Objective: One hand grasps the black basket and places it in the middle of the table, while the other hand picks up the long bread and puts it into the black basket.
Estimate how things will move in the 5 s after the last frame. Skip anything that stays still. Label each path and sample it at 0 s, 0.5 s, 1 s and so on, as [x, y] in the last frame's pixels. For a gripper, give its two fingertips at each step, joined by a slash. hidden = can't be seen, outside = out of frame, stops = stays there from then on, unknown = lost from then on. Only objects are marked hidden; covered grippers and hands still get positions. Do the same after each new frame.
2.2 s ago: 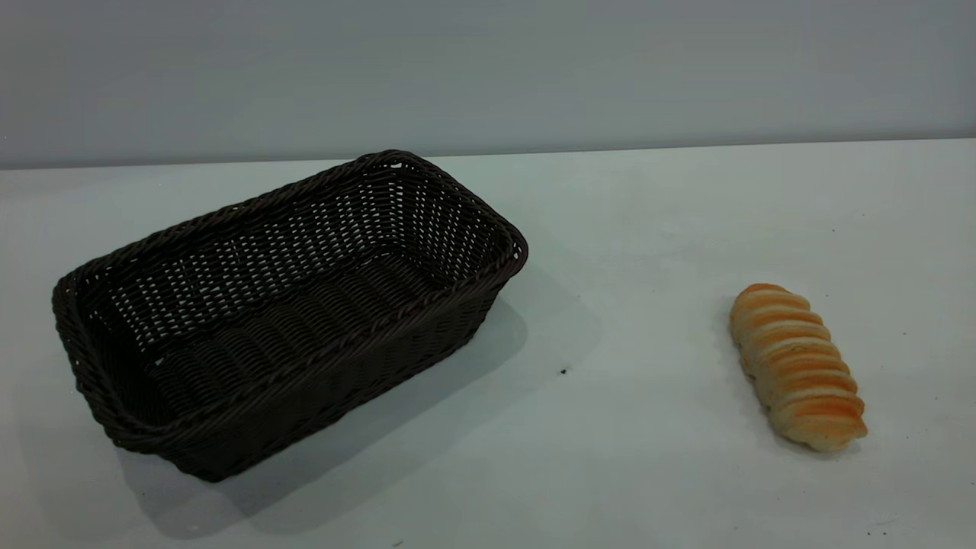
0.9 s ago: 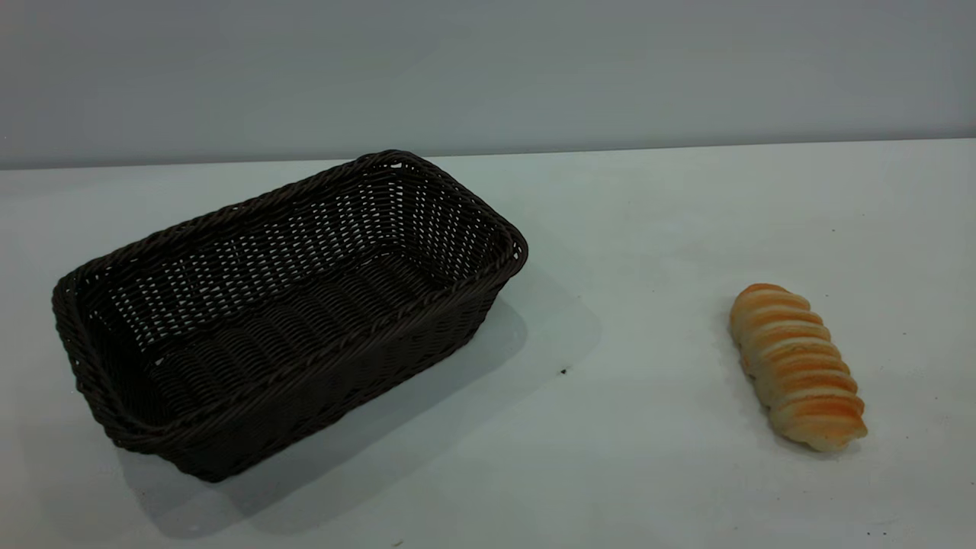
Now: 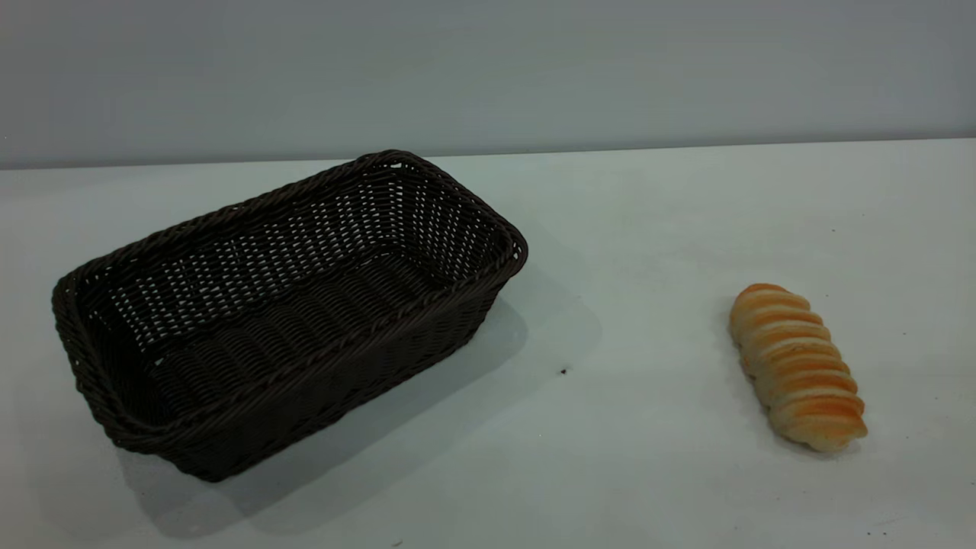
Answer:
black wicker basket: [290, 313] [290, 313] [290, 313] [290, 313] [290, 313] [315, 303] [354, 289] [395, 275] [412, 301] [415, 307] [416, 311]
robot's left gripper: outside outside outside outside/[64, 329] [72, 395]/[153, 363] [131, 413]/[169, 396] [141, 337]/[158, 329] [223, 304]/[239, 300] [257, 319]/[272, 316] [244, 324]/[290, 312] [141, 168]/[208, 161]

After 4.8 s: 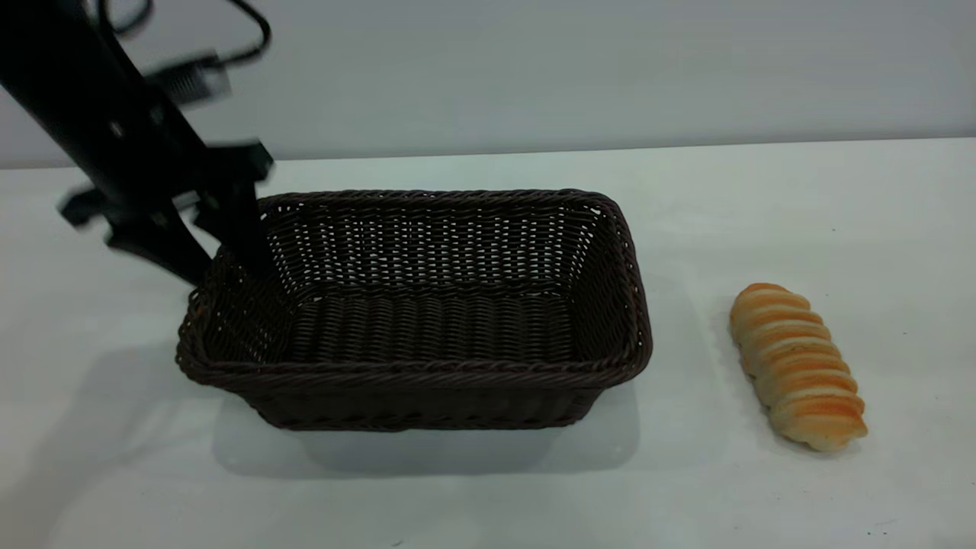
long ridged bread: [798, 366] [798, 366] [790, 358] [701, 255] [614, 167] [548, 248] [482, 330] [467, 349] stops
robot's left gripper: [214, 279]/[274, 267] [60, 72]/[136, 66] outside/[30, 31] outside/[3, 16] outside outside outside outside outside outside outside
robot's right gripper: outside [867, 193]/[929, 203] [806, 337]/[857, 340] [824, 348]/[829, 348] [612, 157]/[616, 157] [487, 190]/[523, 186] [887, 207]/[931, 200] outside outside outside outside

